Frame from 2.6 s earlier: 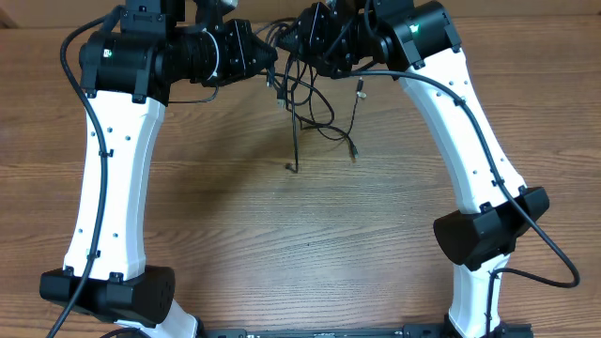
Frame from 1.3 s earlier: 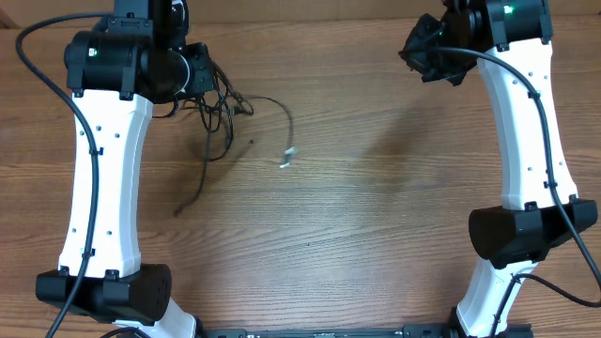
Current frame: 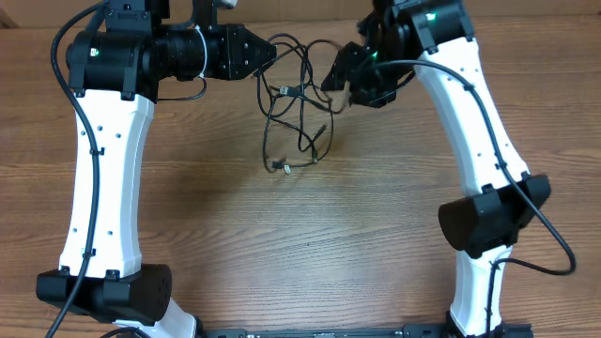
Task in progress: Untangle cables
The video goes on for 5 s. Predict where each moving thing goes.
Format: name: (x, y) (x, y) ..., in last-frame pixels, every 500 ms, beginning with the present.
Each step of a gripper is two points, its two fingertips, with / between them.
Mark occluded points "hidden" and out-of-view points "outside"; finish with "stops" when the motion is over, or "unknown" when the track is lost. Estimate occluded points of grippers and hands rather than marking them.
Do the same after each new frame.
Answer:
thick black cable: (289, 92) (269, 87) (265, 88) (272, 97) (315, 122) (319, 129) stops
thin black USB cable: (293, 111) (280, 104) (277, 104) (280, 116) (299, 160) (300, 167) stops
black cable with white tag: (306, 116) (300, 112) (294, 112) (298, 118) (325, 137) (325, 144) stops
robot's left gripper: (272, 51)/(272, 51) (241, 40)/(241, 40) (243, 47)/(243, 47) (231, 42)/(232, 42) (153, 52)/(153, 52) (196, 63)/(210, 60) (314, 86)/(335, 90) (342, 113)/(361, 112) (329, 115)/(352, 113) (348, 117)/(359, 116) (334, 121)/(349, 119)
robot's right gripper: (325, 92)/(347, 101) (333, 109)/(351, 115) (310, 86)/(330, 92) (319, 118)/(338, 121) (400, 103)/(400, 103) (365, 98)/(382, 102) (415, 79)/(434, 92) (411, 83)/(434, 98) stops

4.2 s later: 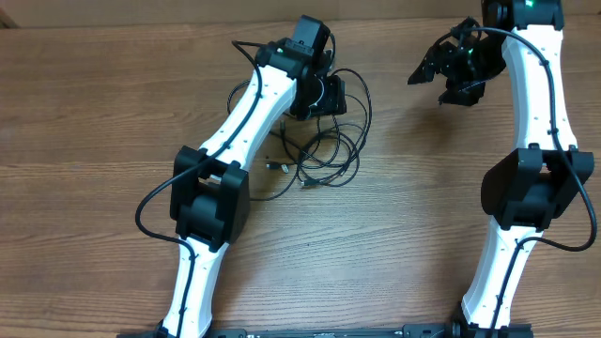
thick black cable: (319, 129) (319, 129) (319, 129) (320, 129) (320, 129) (299, 111) (272, 88) (236, 74) (207, 67) (195, 65) (199, 62)
thin black USB cable: (300, 167) (300, 167) (300, 167) (300, 167) (300, 167) (292, 160) (282, 150) (266, 146) (249, 144) (238, 142) (243, 138)
black cable with white tag: (325, 144) (325, 144) (325, 144) (325, 144) (325, 144) (312, 137) (296, 129) (278, 127) (262, 128) (249, 129) (254, 125)
robot's left gripper: (325, 112)/(346, 109) (343, 123)/(357, 122) (325, 114)/(342, 112) (323, 118)/(341, 116) (335, 125)/(336, 125) (325, 73)/(326, 73) (283, 14)/(283, 14) outside outside outside outside
robot's right gripper: (411, 83)/(437, 99) (411, 84)/(438, 100) (410, 83)/(438, 100) (410, 83)/(438, 100) (410, 83)/(438, 100) (410, 83)/(434, 98) (374, 72)/(399, 80) (324, 92)/(351, 91) (277, 129)/(303, 121) (238, 149)/(260, 135) (258, 140)/(258, 140)

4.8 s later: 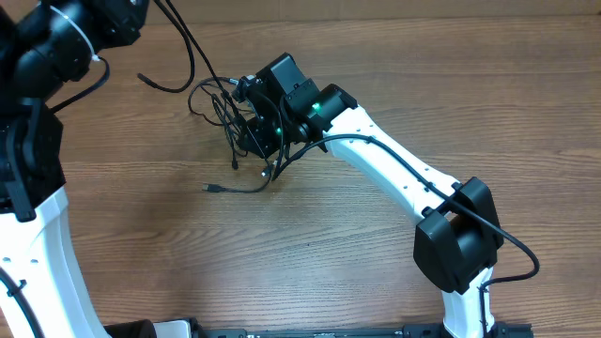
thick black cable: (193, 64) (210, 57) (227, 51) (175, 91) (159, 110) (209, 96) (248, 79) (255, 71) (258, 71) (265, 69) (265, 68)
thin black USB cable: (237, 141) (257, 132) (279, 123) (261, 149) (243, 164) (251, 159) (266, 150) (269, 145) (270, 146) (279, 151) (330, 155)
black cable with white tag: (246, 128) (271, 121) (299, 114) (264, 136) (236, 148) (242, 144) (253, 135) (255, 128) (258, 128) (273, 129) (344, 127)
robot's right gripper: (243, 143)/(248, 139) (279, 129)/(279, 129) (348, 99)/(348, 99) (486, 108)/(486, 108) (386, 86)/(398, 89) (305, 97)/(320, 91) (298, 89)/(312, 81) (264, 87)/(279, 84) (226, 72)/(247, 63) (290, 115)/(290, 115) (375, 130)/(375, 130)

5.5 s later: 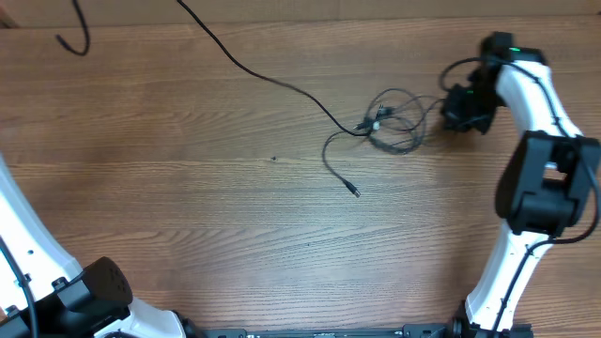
thick black cable: (246, 68) (208, 88) (166, 107) (102, 133) (38, 160) (62, 161) (83, 169) stops
black cable with white tag: (402, 118) (410, 124) (417, 128) (414, 129) stops
robot's left gripper: outside outside outside outside outside outside/(9, 109) (41, 89)/(68, 63) (179, 62)/(211, 47) (248, 44)/(282, 30) (256, 44)/(288, 26) (247, 49)/(287, 29)
robot's right gripper: (445, 126)/(445, 126) (460, 130)/(460, 130) (443, 129)/(443, 129) (441, 127)/(441, 127) (441, 127)/(441, 127) (439, 128)/(439, 128) (423, 126)/(423, 126) (403, 122)/(408, 124) (397, 120)/(403, 121) (390, 132)/(395, 132) (378, 135)/(385, 136)

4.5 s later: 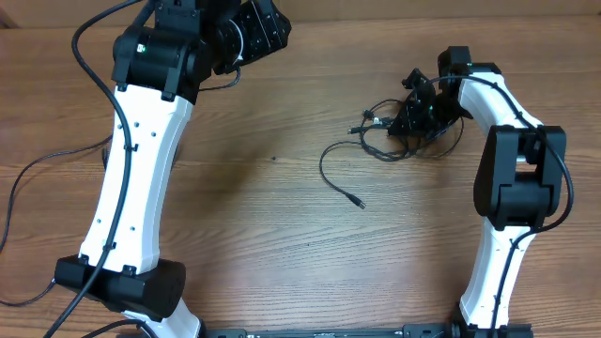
thin black USB cable: (369, 149) (368, 150) (367, 151) (366, 151) (366, 151) (365, 152) (362, 149) (357, 146) (358, 145) (362, 145) (361, 131)
black cable with white tag: (411, 131) (411, 132) (410, 132) (409, 132) (409, 131) (402, 128) (391, 113) (380, 95) (378, 88) (381, 86) (377, 77)
robot's left gripper: (256, 44)/(288, 26) (247, 49)/(287, 29) (232, 68)/(269, 50) (233, 69)/(272, 50) (247, 68)/(288, 50) (252, 57)/(292, 40) (279, 44)/(312, 41) (302, 57)/(325, 73) (319, 84)/(337, 94) (356, 114)/(373, 119) (345, 109)/(366, 109)
robot's right gripper: (390, 132)/(395, 132) (378, 135)/(385, 136) (367, 132)/(374, 136) (392, 119)/(401, 121) (455, 118)/(472, 130) (424, 134)/(425, 134) (389, 69)/(389, 69) (392, 36)/(392, 36) (387, 43)/(387, 43) (388, 24)/(388, 24) (388, 19)/(388, 19)

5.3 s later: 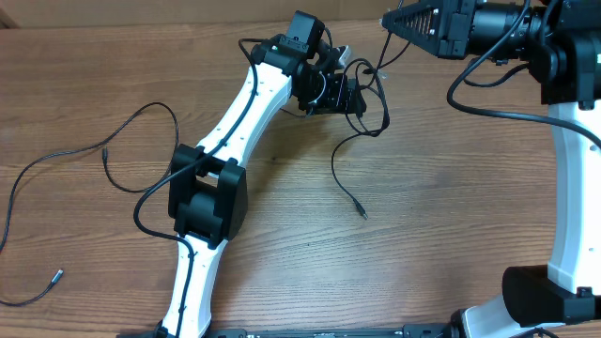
thin black USB cable: (361, 131) (366, 135) (367, 135) (372, 134) (376, 134) stops
black cable with white tag: (377, 77) (383, 79) (383, 79) (387, 80) (390, 82) (392, 87) (394, 91) (399, 92) (406, 93) (412, 95) (415, 98)
robot's left gripper: (341, 109)/(366, 108) (347, 114)/(372, 114) (344, 114)/(372, 113) (348, 115)/(382, 110) (354, 119)/(389, 113) (363, 118)/(379, 114) (370, 116)/(371, 116) stops
robot's right gripper: (388, 21)/(388, 21) (388, 22)/(388, 22) (388, 23)/(388, 23) (389, 24)/(389, 24) (389, 26)/(389, 26) (390, 29)/(390, 29) (391, 29)/(391, 29) (398, 28)/(398, 28) (427, 26)/(427, 26) (450, 27)/(450, 27) (462, 35)/(462, 35)

